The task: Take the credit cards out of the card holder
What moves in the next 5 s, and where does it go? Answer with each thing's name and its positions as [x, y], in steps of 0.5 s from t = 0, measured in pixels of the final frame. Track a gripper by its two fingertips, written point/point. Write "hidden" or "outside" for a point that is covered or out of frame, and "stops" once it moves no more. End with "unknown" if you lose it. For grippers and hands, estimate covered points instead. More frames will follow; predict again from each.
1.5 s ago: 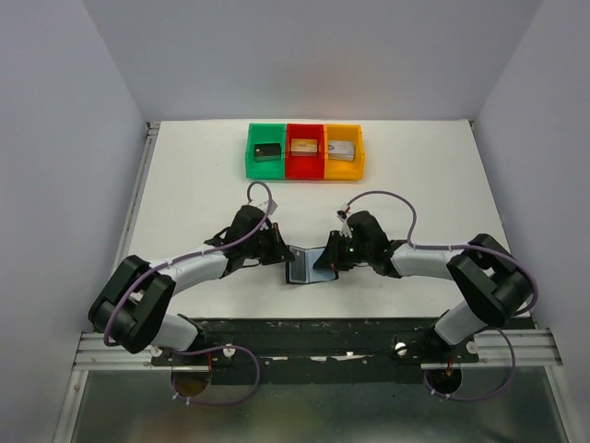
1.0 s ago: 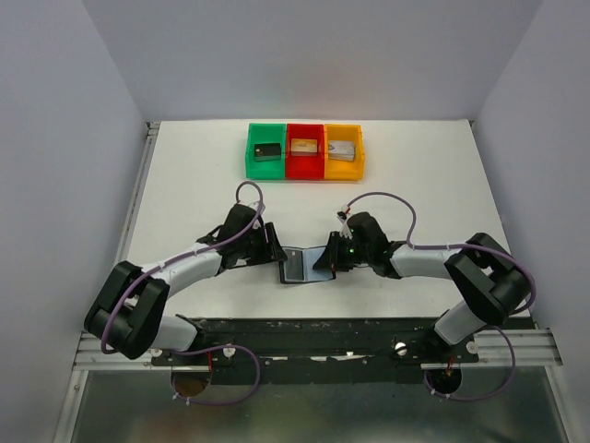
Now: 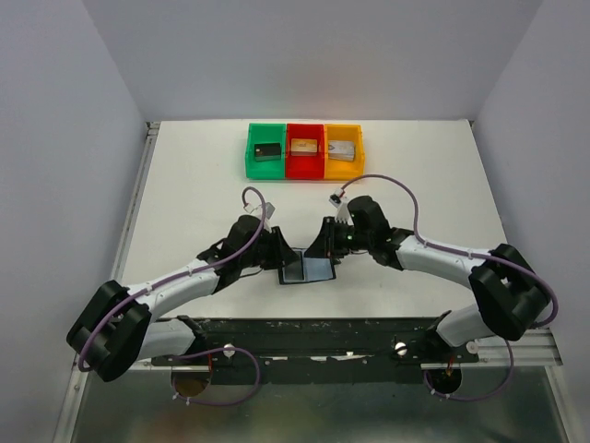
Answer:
robot's left gripper: [293, 257]/[299, 257] [287, 269]/[290, 269] [282, 268]/[285, 268] [280, 257]/[283, 256] [284, 262]/[284, 262] stops
robot's right gripper: [305, 254]/[308, 254] [306, 267]/[309, 268] [311, 273]/[314, 273] [304, 256]/[309, 256] [296, 261]/[303, 262] [296, 265]/[302, 267] stops

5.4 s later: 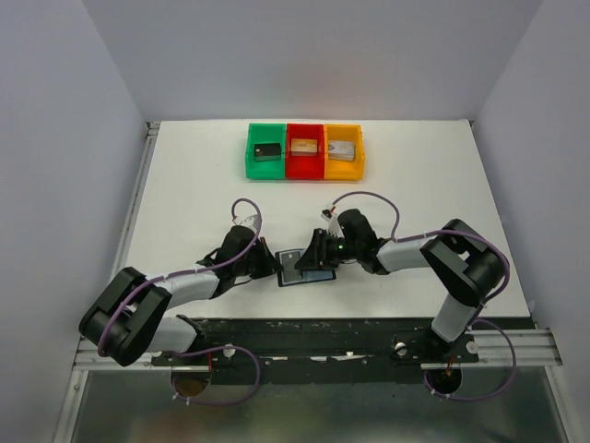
black credit card: [291, 267] [291, 267] [291, 266] [291, 266] [292, 265] [294, 264] [295, 264] [298, 265] [301, 265] [303, 266] [306, 265]

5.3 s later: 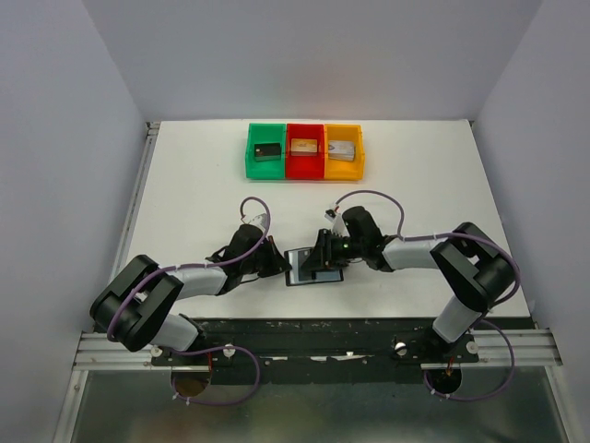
black credit card: [308, 265] [311, 265] [313, 264] [315, 264] [319, 262] [328, 258] [330, 258] [324, 281] [320, 288] [318, 283] [309, 264]
robot's left gripper: [291, 266]/[291, 266] [291, 266]/[291, 266] [290, 266]/[290, 266] [290, 266]/[290, 266] [288, 267]/[288, 267] [284, 264]/[291, 263] [286, 240]/[300, 241] [304, 254]/[308, 266] [312, 272]/[312, 281] [314, 281]/[314, 281] [295, 252]/[295, 252]
robot's right gripper: [302, 268]/[307, 270] [305, 268]/[310, 269] [309, 268]/[312, 268] [313, 268]/[313, 268] [319, 266]/[319, 266] [329, 264]/[329, 264] [330, 259]/[330, 259] [327, 293]/[327, 293] [322, 292]/[322, 292] [323, 296]/[324, 290] [326, 267]/[334, 255]

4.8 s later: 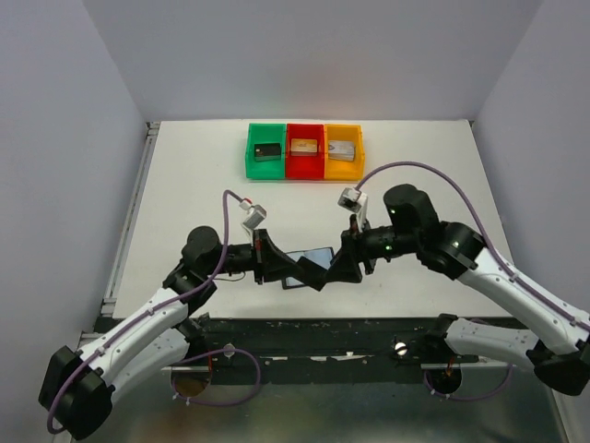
black credit card: [312, 273] [305, 250] [303, 246] [303, 250] [303, 253] [302, 252] [244, 220] [221, 197] [218, 203] [219, 206] [219, 210]
robot's left gripper: [304, 268]/[304, 268] [293, 243]/[293, 243] [293, 242]/[293, 242] [284, 238]/[285, 245] [285, 243]/[285, 245] [286, 246]/[286, 246] [240, 204]/[240, 204] [212, 187]/[212, 187] [208, 198]/[208, 198] [207, 199]/[209, 197] [191, 200]/[196, 196]
robot's right gripper: [325, 277]/[331, 264] [315, 261]/[322, 252] [310, 246]/[312, 244] [312, 247]/[312, 247] [312, 250]/[312, 250] [310, 253]/[313, 247] [335, 255]/[353, 247] [331, 271]/[350, 262] [334, 276]/[353, 265] stops

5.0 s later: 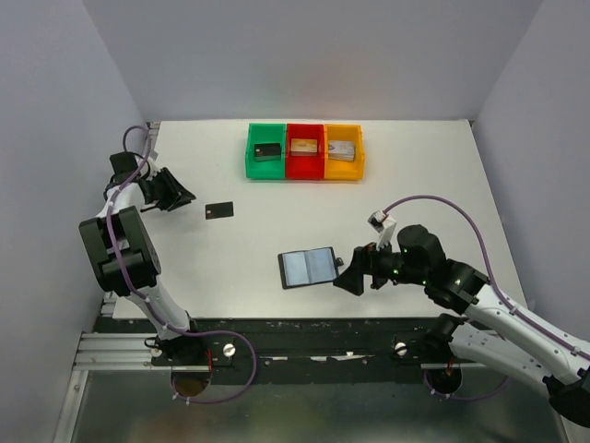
robot's left gripper: [190, 199]/[194, 196] [212, 208]/[234, 200] [226, 246]/[248, 234] [225, 255]/[246, 242] [244, 249]/[261, 241] [253, 250]/[268, 240] [293, 251]/[302, 250] [300, 260]/[311, 260] [305, 266]/[317, 267] [304, 267]/[315, 268] [300, 268]/[311, 269]
robot's right gripper: [335, 281]/[353, 269] [336, 269]/[361, 262] [333, 260]/[346, 257] [336, 262]/[349, 258] [341, 262]/[343, 262] [332, 262]/[332, 262] [332, 271]/[332, 271] [332, 270]/[332, 270] [330, 265]/[330, 265] stops

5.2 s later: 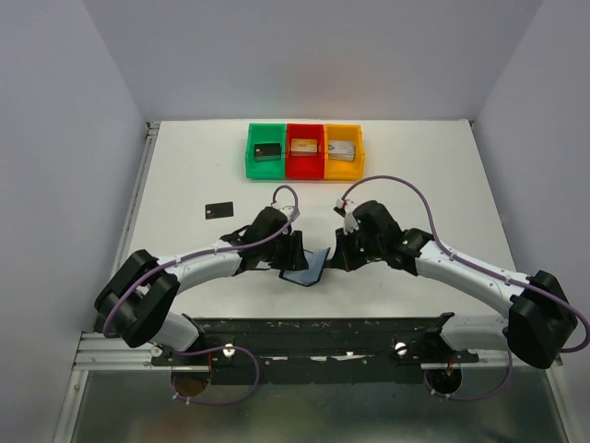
robot's left gripper: [297, 265]/[308, 266] [291, 256]/[306, 257] [298, 255]/[312, 256] [303, 258]/[318, 259] [311, 261]/[327, 264] [309, 262]/[325, 265] [308, 259]/[324, 262] [306, 261]/[322, 264] [306, 264]/[320, 266] [306, 264]/[317, 266] [304, 262]/[310, 263]

